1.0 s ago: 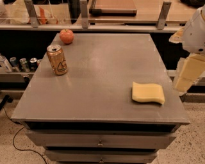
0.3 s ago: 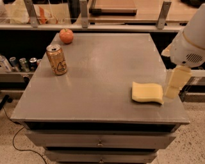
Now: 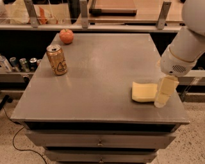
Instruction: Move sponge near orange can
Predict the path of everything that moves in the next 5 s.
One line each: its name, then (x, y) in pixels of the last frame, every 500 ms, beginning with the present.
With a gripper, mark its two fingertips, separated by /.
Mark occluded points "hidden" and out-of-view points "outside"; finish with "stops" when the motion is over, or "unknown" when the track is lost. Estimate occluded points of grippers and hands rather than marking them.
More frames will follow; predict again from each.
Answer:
yellow sponge: (148, 93) (148, 93) (148, 92) (148, 89) (148, 88) (150, 78) (152, 71) (133, 67) (108, 64) (104, 62) (97, 58)
robot gripper: (159, 105)/(158, 66) (153, 108)/(155, 77) (150, 107)/(153, 82) (150, 100)/(152, 84) (151, 98)/(153, 84) (154, 88)/(155, 75) (155, 81)/(156, 68) (137, 77)/(138, 63) (115, 72)/(115, 59) (110, 70)/(111, 57) (103, 66)/(103, 54)

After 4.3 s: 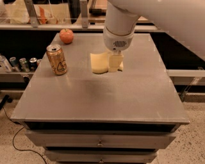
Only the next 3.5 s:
yellow sponge: (106, 63) (100, 60) (93, 56) (88, 54) (85, 55) (83, 56) (82, 60) (82, 65)
robot gripper: (112, 71)/(113, 58) (105, 68)/(106, 55) (98, 64)/(98, 52) (92, 62)/(93, 50) (90, 62)/(90, 51) (87, 63)/(88, 52) (85, 65)/(86, 50) (84, 68)/(84, 48)

